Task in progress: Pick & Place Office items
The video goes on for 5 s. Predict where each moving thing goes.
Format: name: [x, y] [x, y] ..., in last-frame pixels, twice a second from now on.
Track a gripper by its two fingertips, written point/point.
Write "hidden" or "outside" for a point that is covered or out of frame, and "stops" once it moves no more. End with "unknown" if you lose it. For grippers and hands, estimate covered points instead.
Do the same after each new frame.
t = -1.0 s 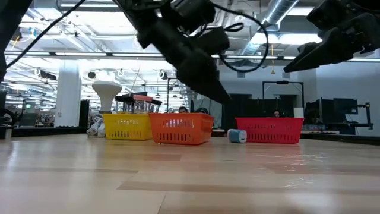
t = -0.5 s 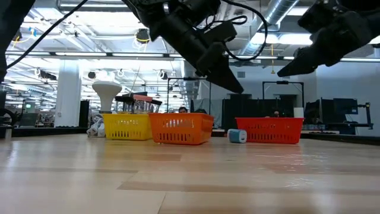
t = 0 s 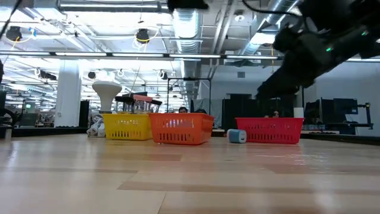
blue and white USB charger: [237, 136] [237, 136] [236, 136] [237, 136] [237, 136] [235, 136] [236, 125] hidden hidden hidden hidden
robot's left gripper: [211, 14]/[214, 5] outside outside outside outside outside outside outside outside outside outside
robot's right gripper: [258, 91]/[256, 98] [235, 133]/[242, 133] [235, 141]/[246, 136] [228, 136]/[240, 133] [227, 136]/[238, 134] [229, 136]/[236, 135] [232, 127]/[236, 125] [198, 83]/[203, 85] [181, 112]/[189, 112] [208, 97]/[213, 95] [248, 12]/[249, 19]

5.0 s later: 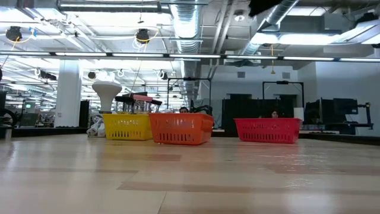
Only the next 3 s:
robot's left gripper: outside outside [92, 2]/[91, 0] [96, 19]/[94, 18] stops
robot's right gripper: [248, 12]/[249, 19] [284, 10]/[279, 20] [306, 23]/[299, 33] [309, 34]/[302, 45] [305, 41]/[298, 52] [303, 46]/[297, 55] [303, 46]/[297, 56]

